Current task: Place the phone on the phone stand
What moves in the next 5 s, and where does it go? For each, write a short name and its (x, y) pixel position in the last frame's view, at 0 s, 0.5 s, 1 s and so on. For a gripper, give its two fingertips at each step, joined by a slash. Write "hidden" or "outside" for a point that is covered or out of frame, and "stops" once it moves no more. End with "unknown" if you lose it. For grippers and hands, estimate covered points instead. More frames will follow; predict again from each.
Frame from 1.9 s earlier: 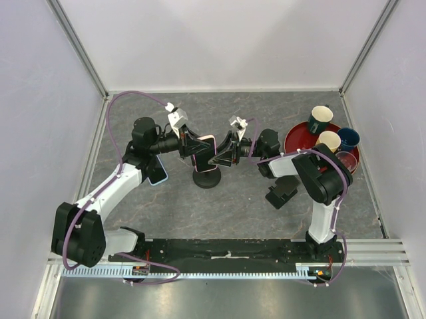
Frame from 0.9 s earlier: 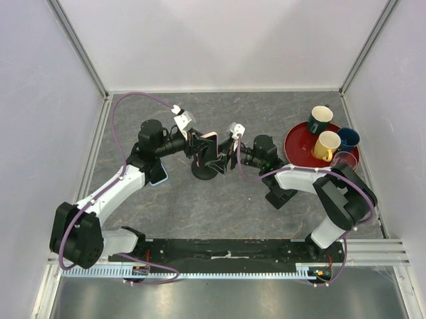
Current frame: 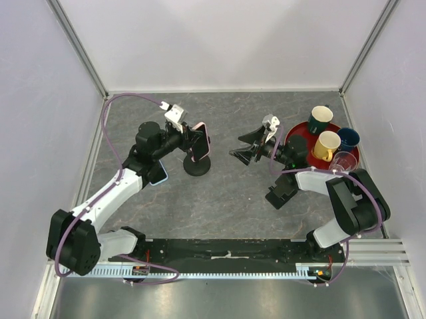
pink-cased phone: (200, 142) (185, 140) (193, 147) (202, 153) (208, 159) (205, 159) (206, 158) (207, 157) (211, 156) stops
black round-base phone stand: (198, 159) (179, 161) (189, 165) (200, 169) (210, 171) (209, 171) (209, 172) (210, 172) (212, 172) stops
robot's left gripper: (200, 130)/(201, 131) (183, 128)/(184, 128) (184, 131)/(185, 132) (210, 141)/(210, 142) (215, 141)/(218, 158) (189, 138)/(202, 156) (177, 160)/(192, 169) (192, 174)/(203, 180) (202, 177)/(210, 183) (207, 172)/(213, 179) (211, 174)/(211, 174)
robot's right gripper: (230, 151)/(238, 138) (229, 153)/(236, 140) (227, 153)/(233, 140) (221, 160)/(225, 145) (223, 165)/(227, 147) (218, 166)/(220, 148) (202, 160)/(203, 150) (203, 151)/(203, 150) (207, 150)/(207, 149) stops

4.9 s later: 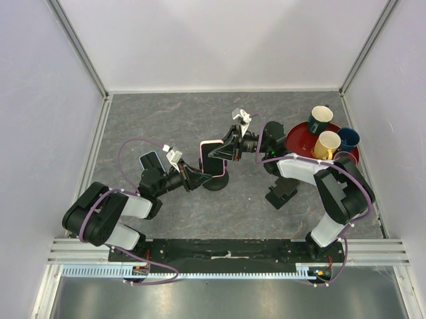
pink-cased phone: (213, 158) (213, 158) (213, 161) (212, 163) (212, 163) (212, 163) (212, 163) hidden hidden (98, 169) (93, 181)
black round-base phone stand: (214, 174) (214, 174) (214, 175) (214, 175) (214, 175) (214, 175) (214, 175) (176, 171) (136, 168) (107, 185) (104, 198)
robot's left gripper: (210, 174)/(211, 175) (206, 168)/(212, 174) (185, 148)/(196, 153) (193, 153)/(212, 155) (199, 155)/(223, 156) (200, 152)/(225, 151) (203, 152)/(222, 152) (196, 143)/(217, 144) (129, 123)/(150, 116) (80, 158)/(97, 144) (75, 173)/(90, 157)
robot's right gripper: (209, 153)/(209, 151) (209, 153)/(209, 151) (207, 158)/(208, 153) (219, 159)/(225, 141) (240, 147)/(250, 131) stops

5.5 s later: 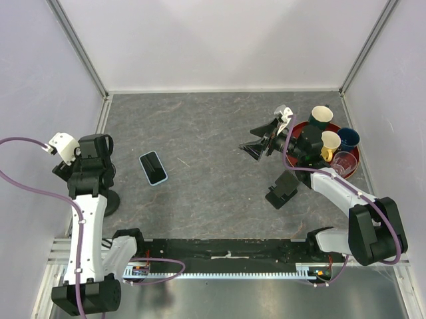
black folding phone stand: (282, 190) (282, 190) (282, 190) (282, 190) (282, 190) (282, 190) (282, 190) (282, 190) (280, 189) (258, 189) (218, 192)
robot's left gripper: (72, 179)/(86, 161) (69, 183)/(83, 164) (59, 182)/(74, 158) (72, 141)/(90, 123) (192, 133)/(209, 138) (199, 148)/(214, 155) (200, 143)/(214, 152) (203, 146)/(217, 154) (203, 147)/(217, 155) (201, 145)/(215, 152) (197, 143)/(211, 150)
robot's right gripper: (240, 145)/(250, 131) (240, 145)/(250, 131) (240, 145)/(250, 132) (240, 146)/(250, 132) (249, 130)/(266, 126) (283, 148)/(303, 158) (285, 166)/(305, 180) (283, 172)/(302, 187) (281, 174)/(297, 187) (262, 175)/(262, 175) (214, 188)/(214, 188)

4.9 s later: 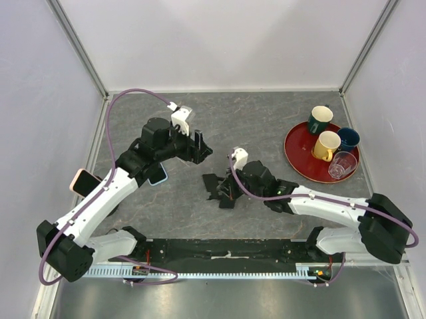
black folding phone stand: (219, 191) (214, 200) (223, 201) (223, 201) (223, 201) (223, 201) (223, 201) (223, 201) (209, 188) (170, 156) (129, 143)
robot's left gripper: (197, 143)/(212, 150) (205, 146)/(219, 156) (205, 150)/(218, 156) (208, 182)/(228, 186) (208, 192)/(233, 192) (211, 191)/(235, 190) (209, 191)/(232, 188) (212, 191)/(230, 188) (209, 184)/(225, 181) (164, 149)/(177, 139) (111, 143)/(116, 128)
robot's right gripper: (219, 186)/(219, 186) (215, 197)/(215, 197) (225, 197)/(238, 185) (244, 188)/(262, 182) (253, 186)/(272, 180) (255, 187)/(273, 180) (255, 187)/(274, 181) (255, 187)/(274, 182) (255, 189)/(273, 184) (247, 191)/(265, 187) (238, 194)/(254, 190)

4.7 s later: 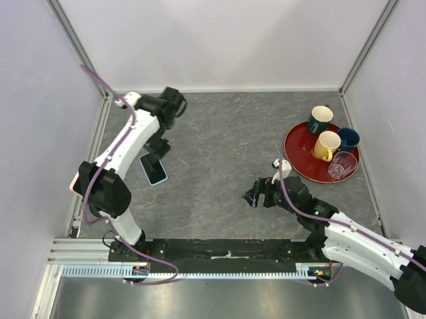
black folding phone stand: (156, 145) (121, 145) (115, 158) (116, 164) stops
robot's left gripper: (141, 140)/(152, 127) (107, 145)/(110, 130) (103, 159)/(104, 146) (104, 165)/(105, 152) (103, 166)/(104, 152) (101, 166)/(103, 149) (104, 146)/(111, 126) (134, 158)/(155, 151) (140, 170)/(160, 163) (143, 174)/(162, 166) (143, 175)/(160, 165)
robot's right gripper: (243, 194)/(260, 190) (236, 194)/(252, 190) (236, 194)/(252, 190) (235, 194)/(250, 190) (235, 193)/(250, 189) (235, 194)/(250, 189) (236, 193)/(250, 189) (237, 193)/(252, 188) stops

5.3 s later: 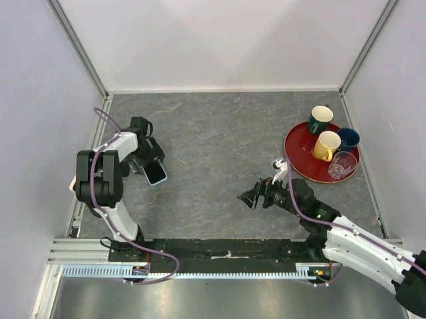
blue-cased phone: (153, 168) (153, 168) (152, 168) (150, 169) (143, 155) (117, 148) (107, 146) (103, 147) (103, 149) (104, 151) (104, 153)
robot's left gripper: (143, 173)/(160, 163) (142, 173)/(159, 162) (146, 170)/(157, 163) (142, 170)/(155, 162) (133, 156)/(145, 145) (110, 154)/(119, 140) (103, 154)/(108, 139) (100, 154)/(104, 140) (97, 157)/(101, 143) (99, 158)/(102, 144) (99, 161)/(102, 147)
robot's right gripper: (238, 195)/(253, 189) (236, 194)/(250, 188) (237, 193)/(251, 187) (239, 194)/(252, 188) (238, 194)/(252, 188) (230, 186)/(244, 179) (223, 189)/(235, 181) stops

